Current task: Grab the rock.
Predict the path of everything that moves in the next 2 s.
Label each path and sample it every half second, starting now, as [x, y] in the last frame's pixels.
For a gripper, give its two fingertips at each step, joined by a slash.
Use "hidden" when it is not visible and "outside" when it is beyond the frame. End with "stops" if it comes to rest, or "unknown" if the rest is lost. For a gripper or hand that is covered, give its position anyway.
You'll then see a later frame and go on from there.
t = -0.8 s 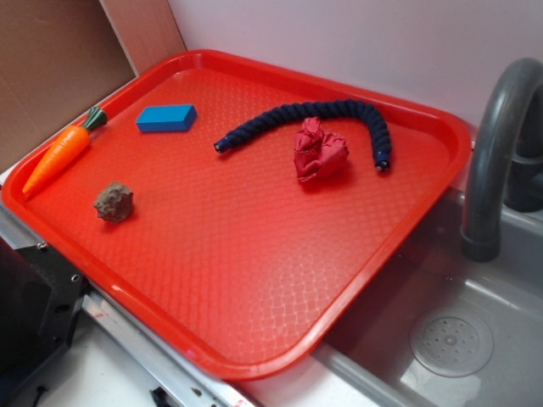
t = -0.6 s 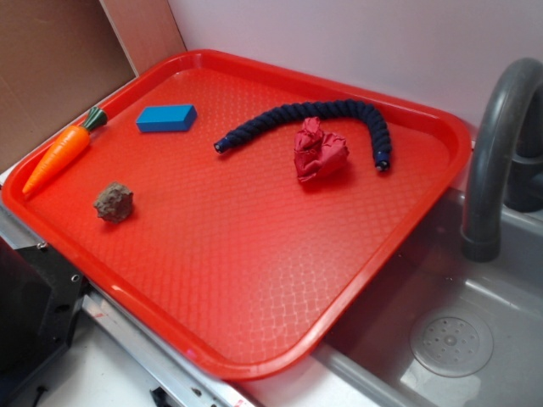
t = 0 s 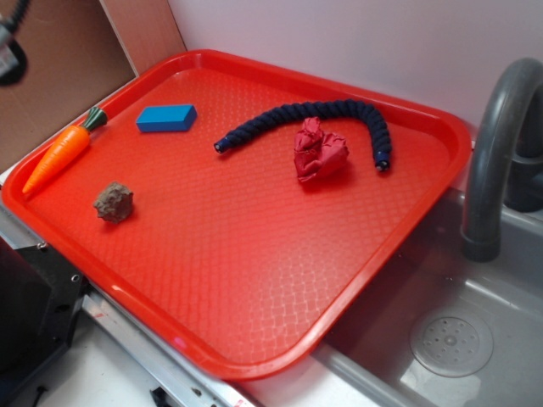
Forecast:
robot's right gripper: outside/[21, 64] [35, 115]/[76, 138] [76, 161]/[117, 183] [112, 188]/[148, 214] [120, 197]/[148, 217]

